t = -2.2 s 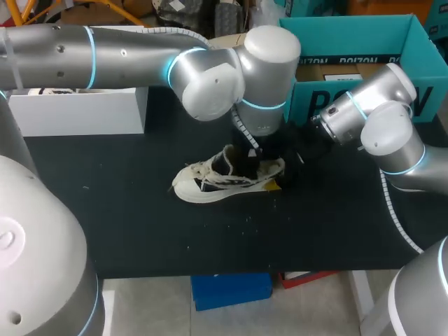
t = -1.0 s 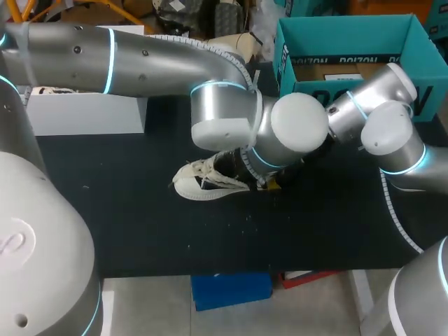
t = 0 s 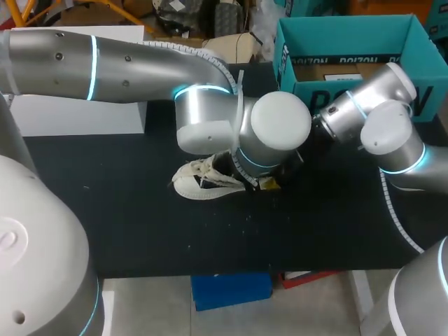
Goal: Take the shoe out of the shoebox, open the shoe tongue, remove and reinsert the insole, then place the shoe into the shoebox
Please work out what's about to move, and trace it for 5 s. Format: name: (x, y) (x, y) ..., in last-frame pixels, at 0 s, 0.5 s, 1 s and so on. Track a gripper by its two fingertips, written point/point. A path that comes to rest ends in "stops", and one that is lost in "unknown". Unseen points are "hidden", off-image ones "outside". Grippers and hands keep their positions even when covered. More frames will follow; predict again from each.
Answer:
blue and white insole: hidden hidden hidden (239, 172) (242, 172) (244, 172) (247, 173) (256, 176) (274, 164) (287, 150) (292, 141)
robot's left gripper: (237, 177)/(238, 179) (239, 179)/(240, 181) (238, 172)/(238, 173) (246, 173)/(246, 174) (254, 168)/(255, 177) (260, 165)/(261, 178) (264, 171)/(264, 174) (271, 183)/(271, 185) (306, 157)/(306, 160) (313, 139)/(313, 142) (309, 132)/(310, 135)

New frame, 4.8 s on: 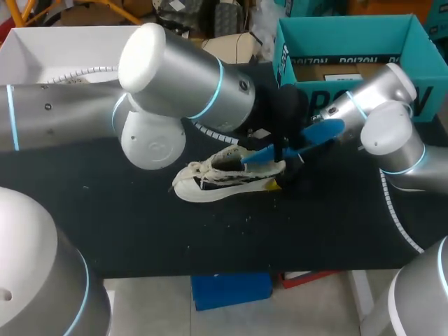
blue and white insole: (295, 142) (288, 138) (281, 134) (279, 135) (277, 136) (274, 127) (273, 112) (272, 104) (272, 99) (271, 93) (271, 92)
robot's left gripper: (312, 139)/(312, 142) (297, 124)/(299, 127) (293, 120)/(294, 122) (277, 120)/(278, 122) (282, 123)/(283, 125) (277, 111)/(278, 112) (278, 90)/(278, 92) (278, 84)/(278, 86) (276, 73)/(276, 74) stops
robot's right gripper: (263, 188)/(256, 168) (264, 188)/(256, 168) (263, 188)/(256, 168) (264, 188)/(256, 168) (263, 188)/(256, 168) (263, 188)/(256, 168) (264, 188)/(256, 168) (263, 188)/(256, 168) (263, 188)/(256, 168) (264, 187)/(257, 165) (284, 184)/(277, 158)

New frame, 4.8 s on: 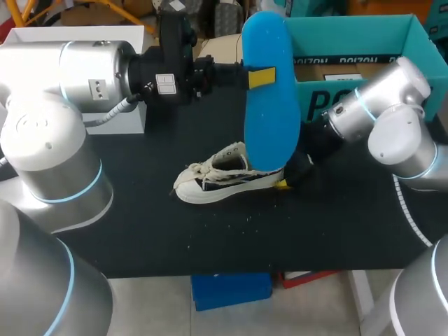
robot's right gripper: (275, 187)/(268, 161) (292, 177)/(284, 151) (291, 170)/(282, 142) (288, 161)/(278, 134) (287, 160)/(276, 133) (284, 163)/(272, 137) (277, 162)/(263, 136) (278, 163)/(265, 137) (277, 171)/(264, 146) (277, 178)/(265, 153) (277, 185)/(266, 160)

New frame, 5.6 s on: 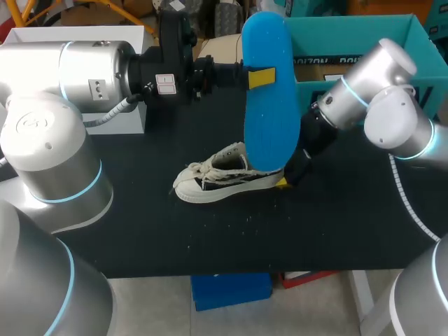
black and white canvas sneaker: (230, 175) (230, 175) (230, 175) (230, 175) (230, 175) (230, 175) (230, 175) (230, 175) (230, 175) (237, 136) (251, 116)
robot's right gripper: (276, 187)/(265, 162) (280, 175)/(268, 149) (278, 161)/(263, 134) (268, 157)/(253, 133) (253, 155)/(237, 133) (240, 159)/(227, 140) (239, 164)/(230, 152) (236, 162)/(236, 161) (236, 162)/(236, 162) (248, 128)/(248, 128) (263, 108)/(264, 108)

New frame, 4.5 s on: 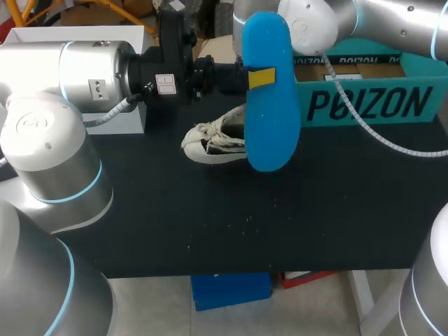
black and white canvas sneaker: (237, 136) (251, 116) (249, 120) (245, 135) (242, 154) (240, 152) (244, 148) (247, 147) stops
robot's right gripper: (248, 128)/(248, 128) (263, 108)/(264, 108) (262, 114)/(262, 114) (256, 129)/(256, 129) (252, 151)/(252, 151) (250, 152)/(250, 152) (258, 145)/(259, 145) (260, 149)/(263, 149) (243, 132)/(270, 135) (240, 125)/(271, 130) (254, 113)/(282, 128)

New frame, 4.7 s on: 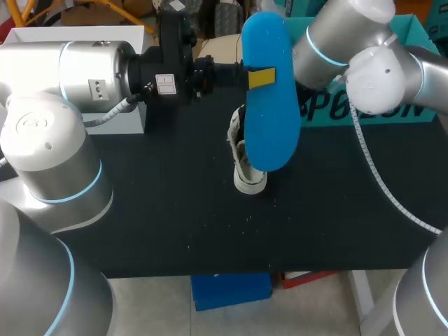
blue and white insole: (271, 92) (271, 92) (271, 92) (271, 92) (271, 92) (270, 89) (268, 95) (266, 112) (264, 136) (261, 156) (263, 168)
robot's left gripper: (274, 72)/(274, 73) (274, 72)/(274, 73) (274, 72)/(274, 73) (274, 72)/(274, 73) (274, 72)/(274, 73) (273, 70)/(273, 72) (279, 90)/(280, 94) (279, 102)/(280, 106) (276, 145)/(276, 149) (273, 153)/(274, 157) (274, 170)/(275, 174)
robot's right gripper: (241, 125)/(271, 131) (260, 108)/(285, 129) (266, 97)/(281, 123) (261, 99)/(270, 128) (262, 99)/(265, 128) stops

